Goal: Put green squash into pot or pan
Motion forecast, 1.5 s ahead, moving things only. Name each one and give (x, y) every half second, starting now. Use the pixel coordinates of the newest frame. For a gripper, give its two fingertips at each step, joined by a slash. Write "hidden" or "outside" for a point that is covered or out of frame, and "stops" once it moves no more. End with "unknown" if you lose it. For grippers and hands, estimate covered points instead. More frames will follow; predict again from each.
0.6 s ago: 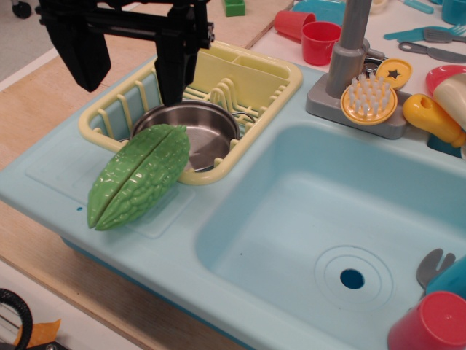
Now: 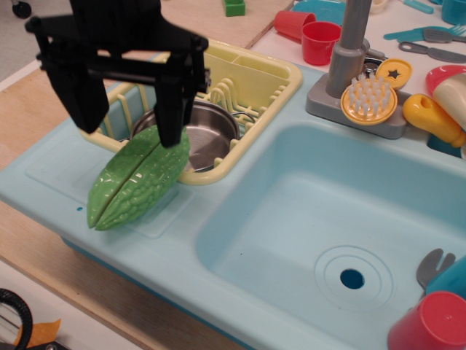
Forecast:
green squash: (139, 176) (136, 176) (141, 157) (147, 122)
black gripper: (90, 132)/(170, 147) (97, 185)/(171, 194) (108, 179)/(171, 186) (113, 143)/(174, 152)

